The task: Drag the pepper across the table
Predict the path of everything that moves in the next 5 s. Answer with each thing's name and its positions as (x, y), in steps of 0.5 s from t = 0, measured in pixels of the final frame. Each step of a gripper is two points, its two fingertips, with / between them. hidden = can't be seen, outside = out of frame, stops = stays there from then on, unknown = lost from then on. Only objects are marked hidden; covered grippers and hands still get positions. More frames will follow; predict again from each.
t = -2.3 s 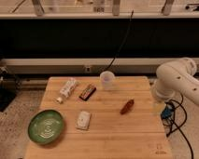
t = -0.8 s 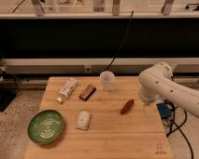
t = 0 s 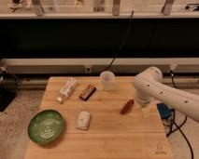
dark red pepper: (127, 107) (127, 107) (127, 107) (129, 109) (130, 111) (131, 113) stops
robot's right gripper: (145, 118)/(133, 99) (144, 118)/(132, 101) (144, 118)/(131, 102) (144, 118)/(130, 103) (144, 119)/(130, 104) (143, 120)/(129, 105) (144, 120)/(129, 106) (144, 121)/(128, 107) (144, 122)/(129, 108) stops

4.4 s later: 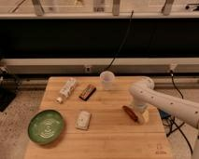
dark red pepper: (131, 114) (131, 114) (131, 115) (131, 115) (132, 116) (132, 116) (132, 116) (132, 116) (132, 117) (134, 118) (135, 118)
robot's right gripper: (145, 122)/(129, 109) (145, 123)/(129, 109) (146, 123)/(129, 110) (144, 123)/(128, 108) (143, 125)/(127, 110) (142, 127)/(128, 110) (139, 126)/(128, 108) (137, 127)/(128, 108) (135, 127)/(127, 108) (133, 123)/(129, 113) (132, 119)/(131, 118)

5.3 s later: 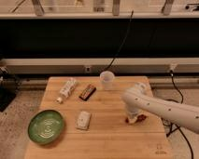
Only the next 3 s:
dark red pepper: (136, 119) (135, 120) (132, 120) (130, 119) (128, 118) (126, 117) (124, 116)
robot's right gripper: (129, 120)/(128, 119) (127, 122)/(126, 121) (125, 122)/(124, 121) (124, 122)/(123, 121) (122, 122)/(121, 121) (120, 121)/(119, 120) (119, 120)/(118, 119)

